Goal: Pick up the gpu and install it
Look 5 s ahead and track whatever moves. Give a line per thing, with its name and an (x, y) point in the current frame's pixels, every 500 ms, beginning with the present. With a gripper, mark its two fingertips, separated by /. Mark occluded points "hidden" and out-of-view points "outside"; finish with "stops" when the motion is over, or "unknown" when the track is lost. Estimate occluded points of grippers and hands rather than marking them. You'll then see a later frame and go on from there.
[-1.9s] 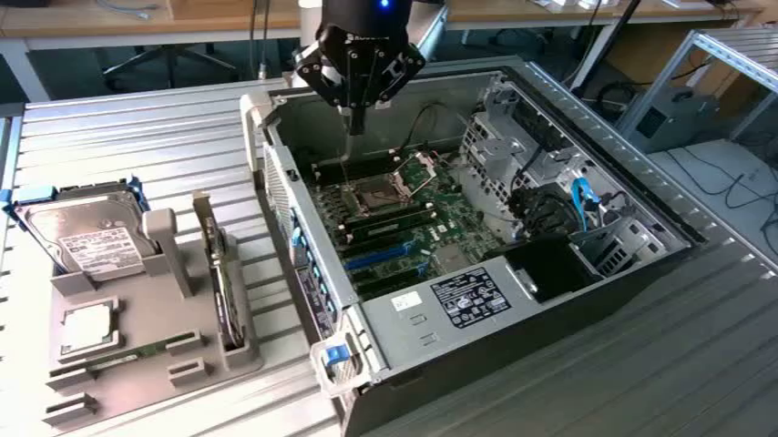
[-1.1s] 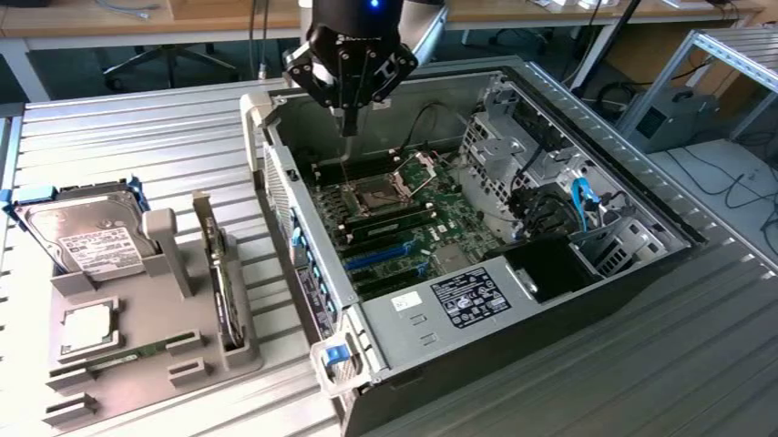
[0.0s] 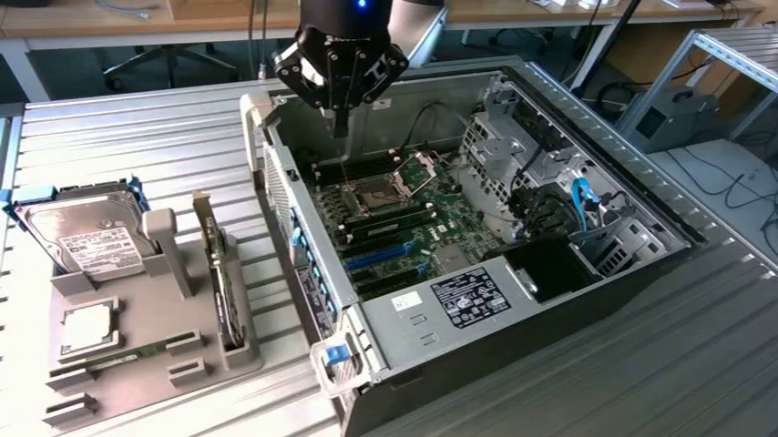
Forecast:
gripper: (339, 132)/(338, 132) (335, 133)/(335, 133) (332, 133)/(331, 133) (329, 134)/(328, 134) (326, 134)/(325, 134) (323, 135)/(322, 135) (320, 135)/(319, 135) (317, 136)/(317, 136) (314, 136)/(314, 136) (310, 137)/(310, 137) (308, 137)/(307, 137)

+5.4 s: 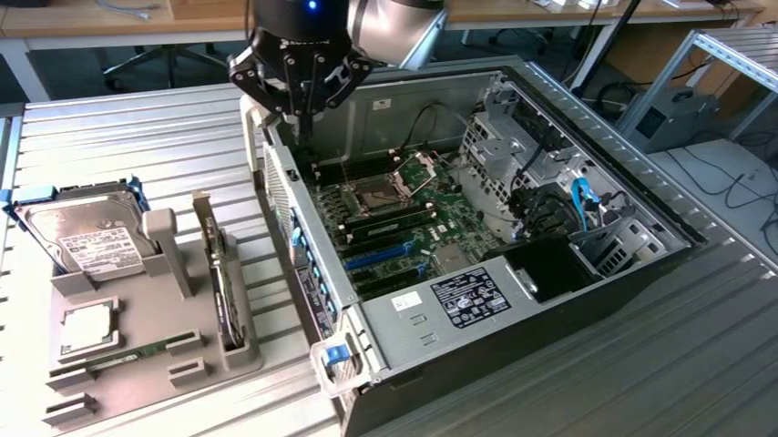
gripper: (305, 138)/(304, 138) (302, 138)/(301, 138) (299, 139)/(299, 139) (295, 140)/(295, 140) (292, 140)/(292, 140) (288, 141)/(287, 141) (285, 141)/(284, 141) (281, 142)/(281, 142) (278, 142)/(278, 143) stops

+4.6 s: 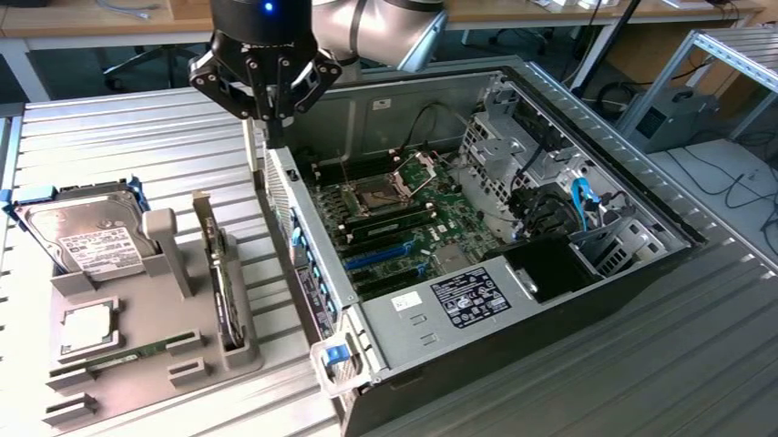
gripper: (276, 143)/(275, 143) (274, 143)/(273, 143) (271, 144)/(270, 144) (268, 144)/(268, 144) (265, 145)/(264, 145) (262, 145)/(262, 145) (259, 146)/(259, 146) (256, 146)/(256, 146) (254, 147)/(253, 147) stops

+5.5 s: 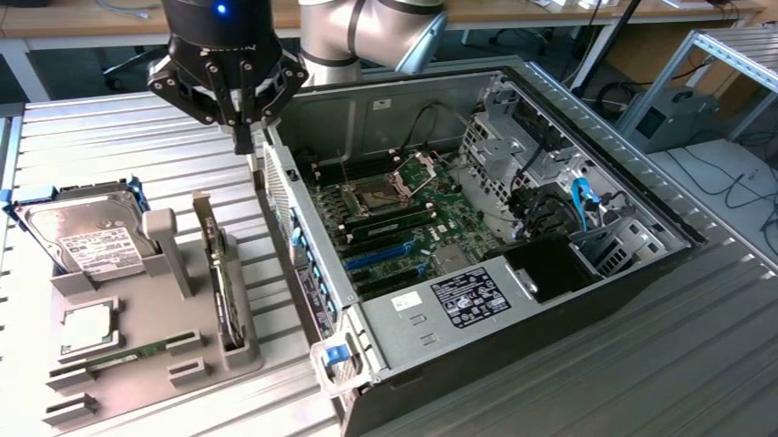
gripper: (245, 148)/(245, 148) (242, 149)/(242, 149) (239, 149)/(238, 149) (236, 150)/(235, 150) (231, 151)/(230, 151) (228, 151)/(227, 151) (225, 152)/(224, 152) (222, 152)/(222, 152) (219, 153)/(219, 153) (215, 154)/(214, 154) (213, 154)/(212, 154)

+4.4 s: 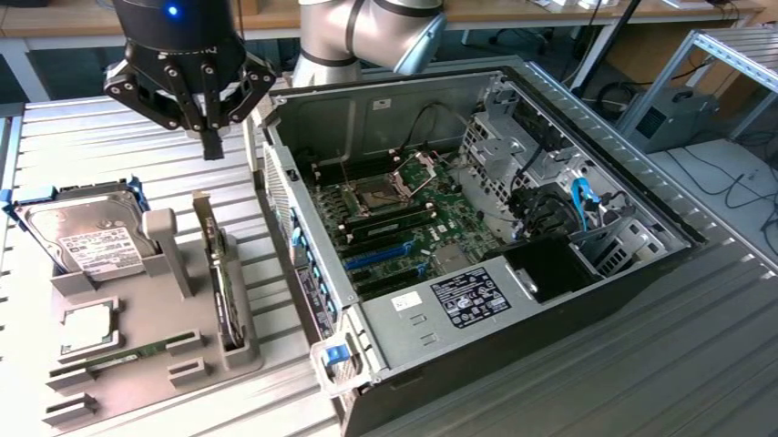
gripper: (216, 153)/(216, 153) (213, 154)/(212, 154) (212, 155)/(212, 155) (214, 158)/(213, 158) (214, 160)/(213, 160) (215, 162)/(214, 163) (216, 165)/(215, 165) (216, 168)/(216, 168) (217, 172)/(217, 172) (218, 175)/(218, 175) (219, 179)/(219, 179)

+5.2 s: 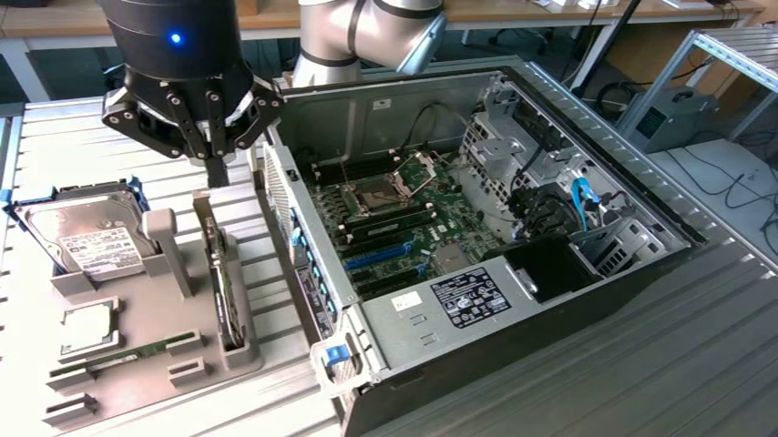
gripper: (220, 180)/(219, 180) (221, 184)/(220, 184) (222, 187)/(221, 187) (223, 192)/(222, 192) (224, 197)/(224, 197) (226, 201)/(225, 201) (227, 206)/(226, 206) stops

